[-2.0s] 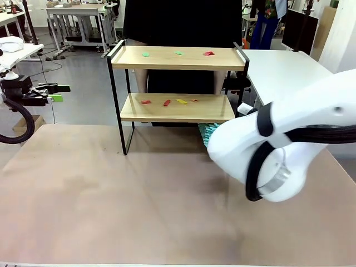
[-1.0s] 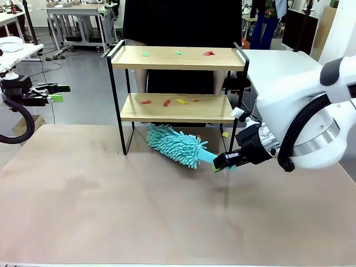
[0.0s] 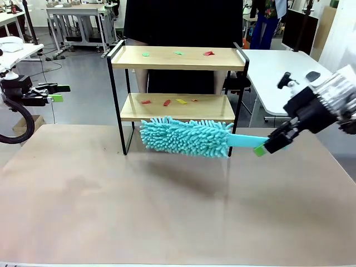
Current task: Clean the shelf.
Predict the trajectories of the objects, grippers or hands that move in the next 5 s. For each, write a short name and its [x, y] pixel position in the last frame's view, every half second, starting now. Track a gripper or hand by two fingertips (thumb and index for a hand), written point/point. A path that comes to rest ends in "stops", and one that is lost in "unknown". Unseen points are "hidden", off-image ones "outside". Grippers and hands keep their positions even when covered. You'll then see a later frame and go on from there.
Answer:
turquoise microfiber duster: [200, 139] [221, 148] [236, 153] [239, 164] [239, 164] [239, 164] [239, 164] [239, 164] [239, 164] [239, 164] [219, 153]
hand on the left: [147, 115]/[146, 122] [147, 115]/[146, 122] [147, 115]/[146, 122] [147, 115]/[146, 122] [147, 115]/[146, 122] [153, 111]/[152, 117] [180, 93]/[182, 96] [191, 89]/[194, 92] [191, 92]/[194, 95] [191, 92]/[195, 95] [179, 96]/[181, 102]
hand on the right: [212, 117]/[211, 123] [212, 117]/[211, 123] [212, 117]/[211, 123] [212, 117]/[211, 123] [212, 117]/[211, 123] [213, 117]/[212, 123] [213, 116]/[213, 123] [217, 116]/[216, 123] [221, 115]/[219, 122] [222, 115]/[221, 122] [219, 115]/[218, 122]
robot's right gripper: [255, 154]/[254, 155] [286, 154]/[286, 156] [308, 153]/[309, 155] [311, 160]/[312, 162] [311, 160]/[312, 162] [311, 160]/[312, 162] [311, 160]/[312, 162] [311, 160]/[312, 162] [311, 160]/[312, 162] [311, 160]/[312, 162] [294, 160]/[294, 162]

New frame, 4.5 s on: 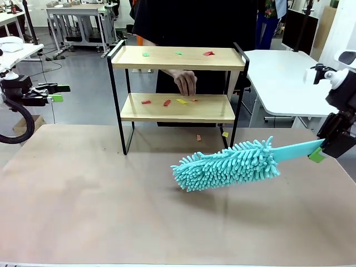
turquoise microfiber duster: [239, 164] [219, 153] [200, 143] [188, 133] [178, 122] [167, 110] [158, 108] [149, 107] [147, 103] [147, 98] [142, 92]
hand on the left: [191, 92]/[195, 95] [179, 96]/[181, 102] [168, 101]/[167, 109] [160, 106]/[158, 114] [153, 111]/[151, 118] [147, 115]/[146, 122] stops
hand on the right: [222, 115]/[221, 122] [219, 115]/[218, 122] [216, 116]/[215, 123] [214, 116]/[213, 123] stops
robot's right gripper: [311, 160]/[312, 162] [294, 160]/[294, 162] [260, 159]/[258, 160] [254, 154]/[252, 155] [241, 144]/[238, 145] [207, 132]/[203, 132] [176, 129]/[172, 129] [167, 127]/[163, 126] [163, 127]/[159, 126] [155, 121]/[151, 119] [146, 113]/[142, 111]

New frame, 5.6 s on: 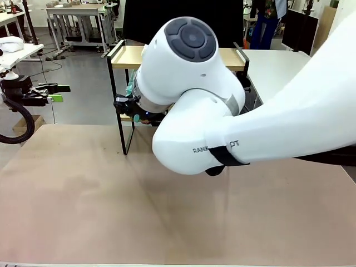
turquoise microfiber duster: [139, 93] [140, 95] [141, 96] [156, 96] [182, 95] [214, 96] [224, 96] [227, 96] [224, 93] [216, 93] [198, 97]
robot's right gripper: [137, 118]/[133, 117] [132, 127]/[128, 125] [134, 126]/[130, 125] [154, 120]/[151, 118] [178, 121]/[175, 120] [212, 119]/[209, 118] [244, 122]/[240, 120] [240, 122]/[236, 121] [235, 116]/[231, 115] [230, 116]/[226, 115] [224, 118]/[220, 118]

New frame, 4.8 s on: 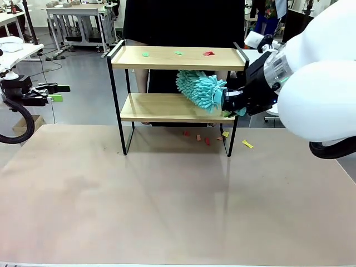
turquoise microfiber duster: [206, 93] [190, 105] [189, 124] [197, 147] [215, 168] [224, 175] [224, 175] [224, 175] [224, 175] [224, 175] [219, 173]
hand on the left: [149, 116]/[147, 123] [149, 116]/[147, 123] [149, 116]/[147, 123] [149, 116]/[147, 123] [149, 116]/[147, 123] [149, 116]/[147, 123] [149, 116]/[147, 123] [174, 91]/[170, 97] [196, 38]/[199, 43] [195, 46]/[199, 49] [195, 46]/[199, 49]
robot's right gripper: [227, 116]/[223, 115] [225, 128]/[221, 128] [244, 139]/[242, 140] [264, 151]/[263, 153] [298, 168]/[298, 171] [301, 171]/[301, 173] stops

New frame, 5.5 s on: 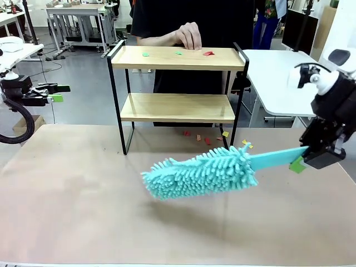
turquoise microfiber duster: [214, 171] [174, 127] [168, 122] [140, 82] [120, 42] [126, 24] [128, 23] [128, 25] [126, 29] [124, 38] [126, 46]
pinkish red paper scrap: hidden hidden hidden hidden hidden [109, 171] [111, 197] stops
hand on the left: [195, 46]/[199, 49] [195, 46]/[199, 49] [194, 39]/[199, 39] [166, 85]/[167, 90] [148, 114]/[147, 121] [147, 115]/[146, 122] [147, 115]/[146, 122] [149, 116]/[148, 123] stops
hand on the right: [220, 116]/[218, 123] [215, 117]/[214, 124] [212, 117]/[211, 124] stops
robot's right gripper: [292, 167]/[292, 170] [251, 139]/[250, 141] [243, 137]/[241, 139] [217, 122]/[214, 123] [165, 71]/[160, 70] [153, 46]/[148, 44] [151, 49]/[145, 47] [140, 48]/[134, 46] [133, 47]/[128, 46] [125, 59]/[120, 58] [124, 69]/[119, 68]

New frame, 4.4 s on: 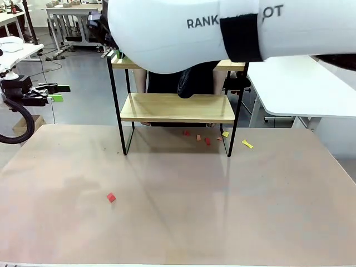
turquoise microfiber duster: [123, 36] [125, 46] [130, 45] [142, 43] [162, 43] [185, 45] [210, 46] [236, 46] [241, 35] [247, 24] [240, 19]
folded red paper scrap: hidden hidden hidden hidden hidden hidden hidden [232, 83] [223, 91] [214, 100] [209, 105]
robot's right gripper: [126, 56]/[121, 54] [124, 68]/[119, 67] [125, 69]/[120, 68] [145, 61]/[141, 60] [164, 65]/[160, 64] [194, 66]/[190, 65] [220, 68]/[216, 67] [250, 67]/[245, 66] [258, 67]/[254, 67] [262, 48]/[257, 47] [259, 41]/[255, 40]

